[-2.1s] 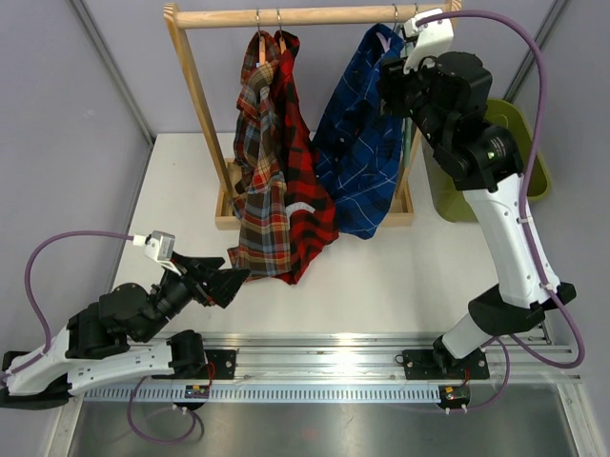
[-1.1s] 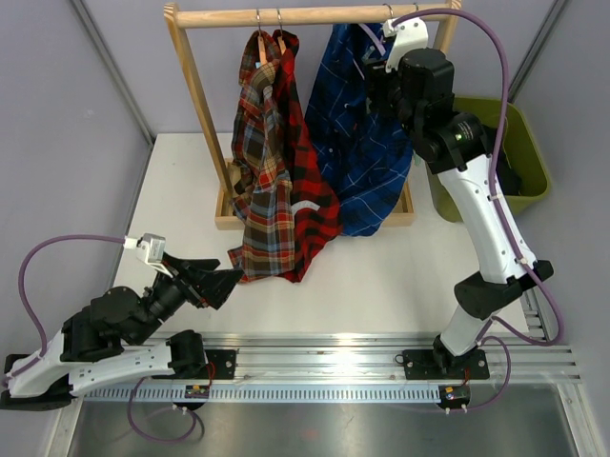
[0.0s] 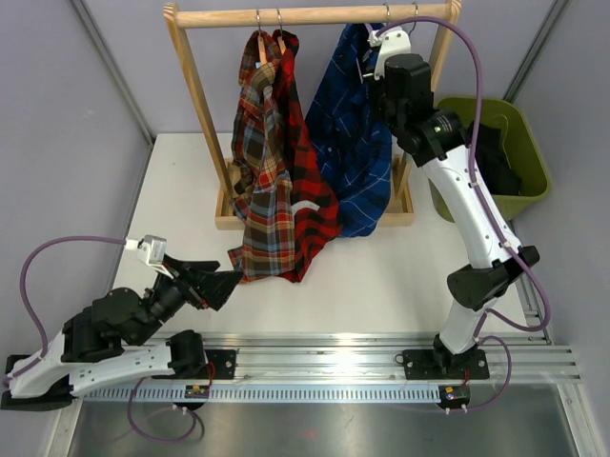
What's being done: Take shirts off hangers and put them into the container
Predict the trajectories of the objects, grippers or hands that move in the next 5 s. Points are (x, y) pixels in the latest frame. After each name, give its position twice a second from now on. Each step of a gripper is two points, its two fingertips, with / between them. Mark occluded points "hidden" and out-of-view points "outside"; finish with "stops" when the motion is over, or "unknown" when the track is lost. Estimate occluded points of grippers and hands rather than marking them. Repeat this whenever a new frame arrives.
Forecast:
blue plaid shirt: (351, 133) (354, 129) (358, 129) (380, 155) (414, 197) (407, 241) (403, 259) (402, 266) (403, 265) (401, 270) (396, 279)
purple plastic hanger: (375, 61) (372, 60) (381, 59) (406, 86) (438, 132) (415, 181) (402, 198) (395, 206) (394, 208) (388, 211) (377, 215)
robot's left gripper: (219, 262)/(242, 271) (219, 264)/(241, 272) (219, 264)/(243, 272) (225, 256)/(252, 266) (245, 231)/(276, 247) (290, 186)/(321, 214) (371, 175)/(407, 206) (392, 157)/(429, 187) (406, 163)/(438, 190) (420, 179)/(424, 182) (410, 188)/(410, 189)
robot's right gripper: (376, 97)/(383, 96) (380, 97)/(383, 97) (387, 89)/(391, 88) (420, 141)/(424, 141) (466, 202)/(470, 202) (438, 225)/(441, 225) (429, 246)/(432, 245) (425, 251)/(427, 250) (424, 253)/(426, 252) (422, 253)/(425, 252) (417, 254)/(423, 251)

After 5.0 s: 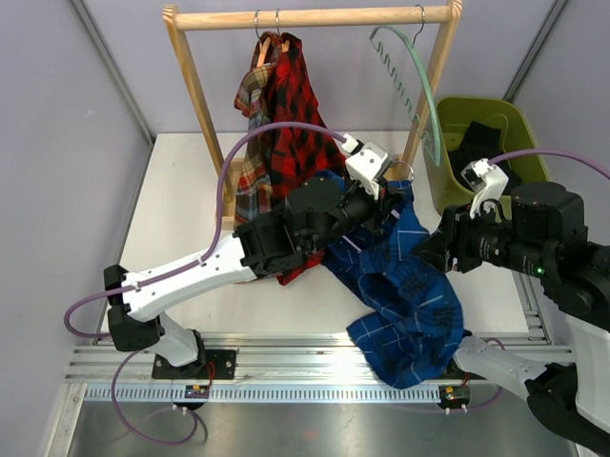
blue plaid shirt: (396, 280) (371, 247) (375, 231) (367, 220) (359, 210) (358, 210) (360, 212) (373, 197) (391, 189) (405, 206) (399, 243)
purple plastic hanger: (376, 215) (346, 170) (348, 154) (339, 144) (330, 134) (328, 134) (327, 136) (318, 128) (294, 139) (272, 173) (291, 233)
robot's left gripper: (402, 190)/(402, 191) (365, 136)/(365, 136) (365, 115)/(365, 115) (342, 89)/(343, 89) (343, 91)/(343, 91) (345, 100)/(345, 100) (341, 99)/(341, 99) (327, 80)/(327, 80) (282, 70)/(283, 70) (250, 97)/(250, 97) (310, 177)/(310, 177)
robot's right gripper: (414, 250)/(428, 244) (414, 248)/(439, 238) (418, 253)/(420, 252) (416, 252)/(428, 247) (405, 256)/(425, 249) (398, 249)/(420, 240) (408, 243)/(408, 243) (473, 210)/(473, 210) (517, 202)/(517, 202) (553, 224)/(553, 224) (475, 224)/(475, 224)

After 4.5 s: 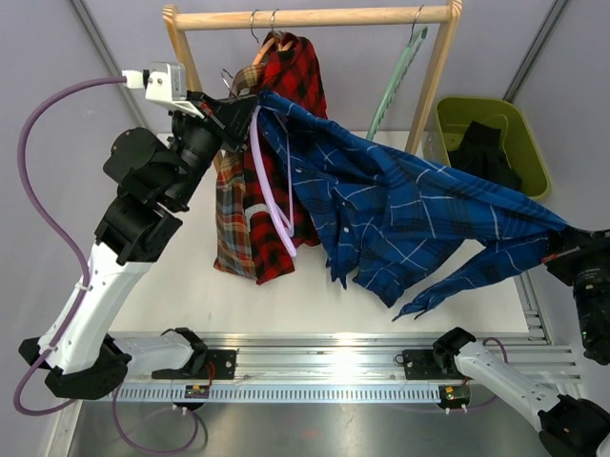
blue plaid shirt: (405, 204) (399, 241) (394, 263) (390, 266) (385, 273) stops
purple plastic hanger: (271, 169) (290, 230) (297, 269) (289, 273) (308, 266) (370, 241) (374, 228) (381, 226) (389, 225) (398, 221) (407, 216)
robot's left gripper: (250, 94)/(250, 94) (306, 170)/(306, 170) (333, 208)/(333, 208) (318, 212)/(318, 212) (326, 214)/(326, 215) (374, 184)/(375, 184) (378, 167)/(379, 167) (389, 171)/(390, 171) (390, 170)/(391, 170) (369, 174)/(400, 195) (305, 165)/(349, 187)
robot's right gripper: (557, 223)/(557, 223) (476, 225)/(476, 225) (458, 220)/(458, 220) (458, 218)/(458, 218) (419, 209)/(458, 211) (418, 210)/(452, 205) (399, 226)/(425, 222) (395, 227)/(413, 224) (401, 228)/(405, 227) (406, 232)/(409, 231) (410, 227)/(413, 226)

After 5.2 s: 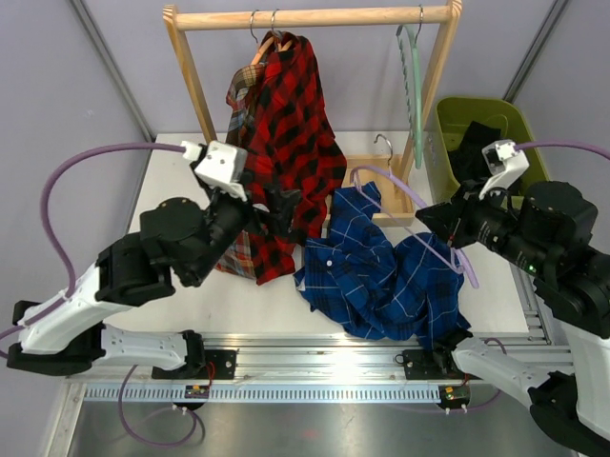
blue plaid shirt: (383, 274) (383, 274) (383, 274) (383, 274) (383, 274) (383, 274) (376, 273) (361, 271) (347, 268) (341, 263) (403, 254)
purple plastic hanger: (412, 214) (398, 159) (394, 99) (394, 82) (391, 86) (387, 87) (384, 86) (383, 84) (382, 82) (379, 82) (384, 81)
robot's left gripper: (255, 176)/(300, 191) (243, 213)/(284, 226) (224, 221)/(264, 231) (214, 223)/(253, 232) (209, 226)/(248, 233) (214, 227)/(253, 235) (227, 232)/(266, 242) (222, 243)/(259, 252) (219, 247)/(255, 255) (216, 250)/(251, 257) (221, 250)/(256, 258)
robot's right gripper: (418, 210)/(421, 209) (400, 153)/(403, 153) (397, 96)/(400, 96) (387, 73)/(390, 73) (382, 85)/(408, 90) (431, 155)/(472, 159) (407, 252)/(442, 260) (345, 276)/(377, 278) (317, 268)/(347, 268) (323, 262)/(323, 262) (400, 255)/(400, 255)

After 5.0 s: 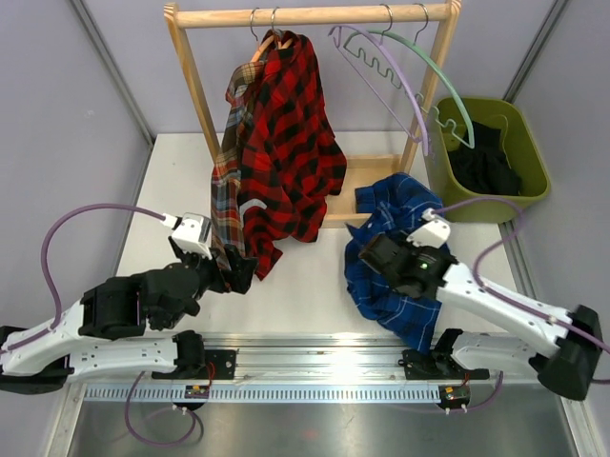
blue plaid shirt: (398, 256) (475, 226) (526, 197) (524, 159) (520, 116) (521, 115) (522, 116) (531, 99) (493, 145) (484, 155) (484, 160)
purple plastic hanger: (384, 81) (385, 81) (384, 81) (385, 79) (380, 78) (383, 80) (385, 83) (377, 87) stops
robot's left gripper: (221, 250)/(256, 258) (231, 247)/(268, 258) (233, 246)/(269, 256) (239, 242)/(275, 254) (235, 240)/(271, 252) (242, 239)/(278, 253) (228, 238)/(263, 251) (234, 240)/(270, 253) (236, 243)/(272, 255) stops
robot's right gripper: (400, 255)/(400, 255) (475, 201)/(475, 201) (561, 187)/(561, 187) (527, 135)/(527, 135) (542, 87)/(542, 87) outside (527, 80)/(527, 80) (547, 57)/(547, 57) (482, 142)/(482, 142) (473, 163)/(473, 163) (458, 160)/(472, 170)

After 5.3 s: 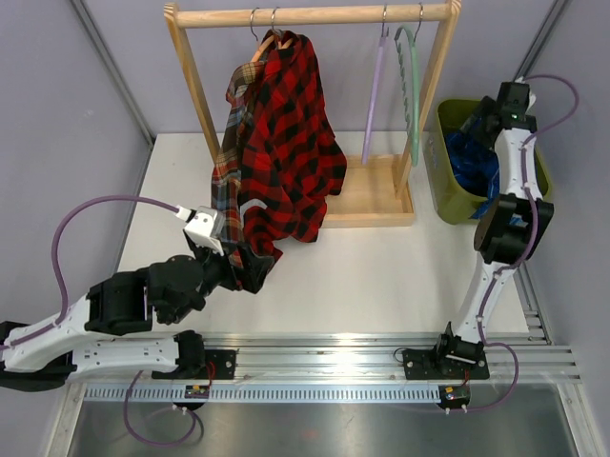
purple plastic hanger: (375, 90) (371, 88) (372, 87) (370, 86) (371, 85) (371, 84) stops
robot's left gripper: (237, 246)/(272, 257) (239, 246)/(274, 258) (247, 249)/(280, 263) (241, 257)/(273, 270) (233, 259)/(264, 270) (234, 259)/(264, 271) (232, 262)/(262, 272) (231, 262)/(261, 273) (236, 262)/(266, 273) (228, 265)/(259, 273) (229, 264)/(260, 273)
robot's right gripper: (467, 134)/(489, 148) (506, 157)/(506, 157) (479, 209)/(499, 226) (469, 220)/(488, 237) (482, 218)/(487, 223) (481, 207)/(494, 219) (474, 218)/(482, 225) (503, 198)/(503, 198) (502, 150)/(502, 150) (473, 162)/(473, 162) (462, 154)/(476, 168)

